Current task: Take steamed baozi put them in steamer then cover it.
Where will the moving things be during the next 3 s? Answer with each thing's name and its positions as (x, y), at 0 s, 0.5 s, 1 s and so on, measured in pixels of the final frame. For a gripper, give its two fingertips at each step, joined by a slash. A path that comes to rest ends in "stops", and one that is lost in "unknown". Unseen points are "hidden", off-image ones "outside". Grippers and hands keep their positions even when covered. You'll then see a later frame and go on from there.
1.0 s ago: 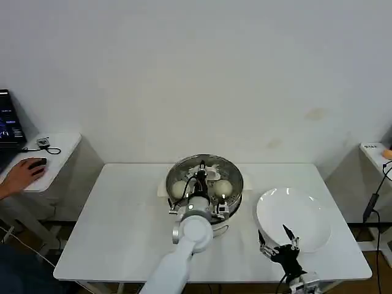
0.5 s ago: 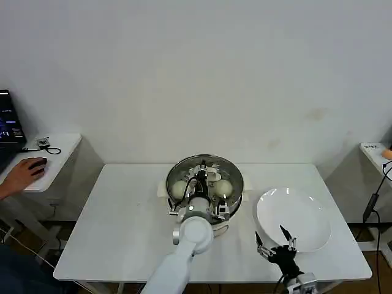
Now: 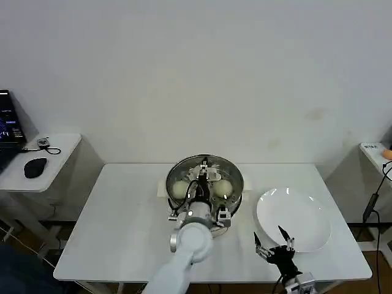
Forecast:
robot's left gripper: (210, 157)/(211, 174) (205, 162)/(208, 179) (171, 167)/(186, 184) (106, 196)/(134, 200) (92, 231)/(119, 229) (92, 241)/(119, 239) (93, 244)/(119, 242)
robot's right gripper: (256, 229)/(277, 224) (255, 231)/(276, 226) (258, 233)/(279, 228) (263, 237)/(285, 231) (263, 244)/(285, 237) (258, 245)/(279, 239) (255, 246)/(276, 239)

